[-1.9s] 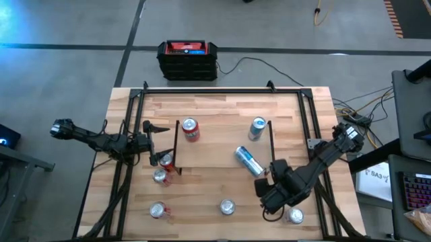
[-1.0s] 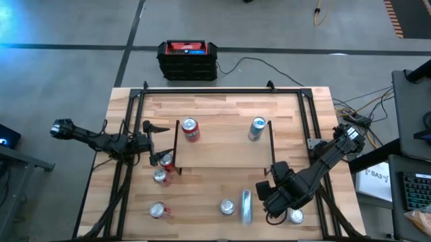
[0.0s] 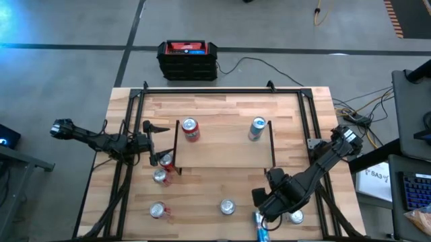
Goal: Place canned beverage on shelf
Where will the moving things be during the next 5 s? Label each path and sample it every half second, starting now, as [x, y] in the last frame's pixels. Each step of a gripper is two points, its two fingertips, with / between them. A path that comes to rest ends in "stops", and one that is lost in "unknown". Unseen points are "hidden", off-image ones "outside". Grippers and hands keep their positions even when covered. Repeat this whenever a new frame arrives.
slim blue and silver can: [261, 228] [267, 228] [273, 228] [274, 227] [270, 226] [267, 226] [267, 226] hidden hidden [267, 226] [267, 226]
robot's right gripper: [261, 198]/[278, 195] [259, 211]/[275, 206] [262, 223]/[278, 216] [260, 228]/[276, 222] [259, 235]/[276, 231] [259, 236]/[276, 233] [258, 235]/[275, 233] [256, 232]/[274, 230] [260, 229]/[278, 227] [278, 230]/[298, 229] [284, 219]/[303, 219]

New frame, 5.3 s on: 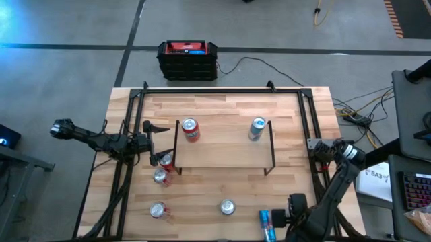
silver soda can: [293, 215] [293, 215] [293, 215] [287, 209] [281, 204] [267, 192] hidden hidden hidden hidden hidden
robot's right gripper: [283, 219]/[302, 219] [280, 218]/[298, 218] [280, 217]/[294, 217] [281, 216]/[296, 215] [270, 207]/[285, 203] [255, 195]/[268, 186] [246, 179]/[255, 167] [242, 172]/[249, 157] [239, 166]/[245, 151] [238, 160]/[243, 144] [235, 162]/[238, 145]

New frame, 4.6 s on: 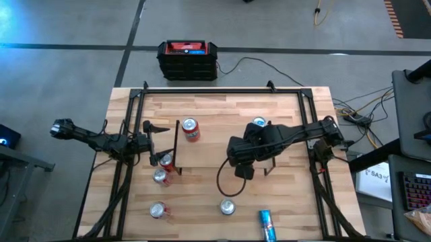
robot's right gripper: [237, 160]/[242, 143] [234, 161]/[237, 145] [232, 161]/[236, 143] [230, 158]/[239, 140] [230, 163]/[244, 149] [228, 165]/[245, 155] [225, 162]/[242, 155] [225, 159]/[241, 154] [228, 156]/[238, 153] [227, 157]/[238, 153] [222, 156]/[240, 150]

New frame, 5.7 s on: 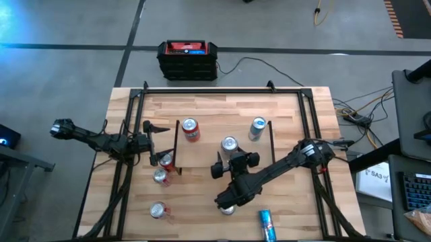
silver soda can: [230, 149] [230, 149] [230, 148] [231, 147] [234, 143] [237, 140] [239, 136] [241, 135] [239, 135] stops
robot's right gripper: [218, 151]/[236, 146] [219, 148]/[236, 144] [221, 147]/[234, 145] [221, 145]/[235, 143] [221, 138]/[236, 136] [222, 137]/[236, 136] [232, 135]/[246, 134] [231, 134]/[246, 133] [230, 133]/[244, 132] stops

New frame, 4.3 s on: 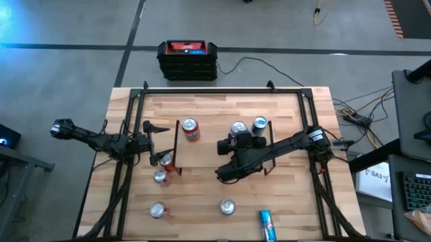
robot's right gripper: [229, 133]/[243, 132] [229, 131]/[243, 130] [228, 131]/[242, 130] [226, 130]/[243, 129] [227, 136]/[244, 136] [231, 160]/[248, 158] [253, 214]/[269, 204] [261, 229]/[277, 220] [255, 227]/[271, 219] [253, 220]/[269, 215] [253, 220]/[266, 217]

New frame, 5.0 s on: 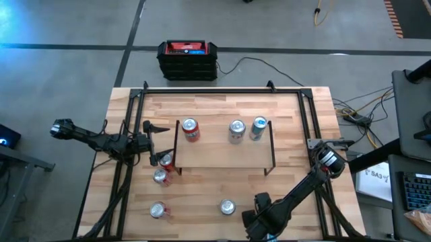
slim blue and silver can: [267, 226] [267, 226] [265, 218] [263, 206] [255, 199] [250, 200] [247, 200] [247, 200] [247, 200] [250, 202] [256, 206]
robot's right gripper: [253, 220]/[266, 217] [255, 220]/[265, 219] [254, 209]/[264, 208] [253, 199]/[262, 196] [247, 196]/[255, 189] [241, 200]/[248, 191] [240, 201]/[247, 191] [241, 200]/[248, 191] [241, 201]/[248, 192] [240, 202]/[249, 191] [243, 210]/[256, 198]

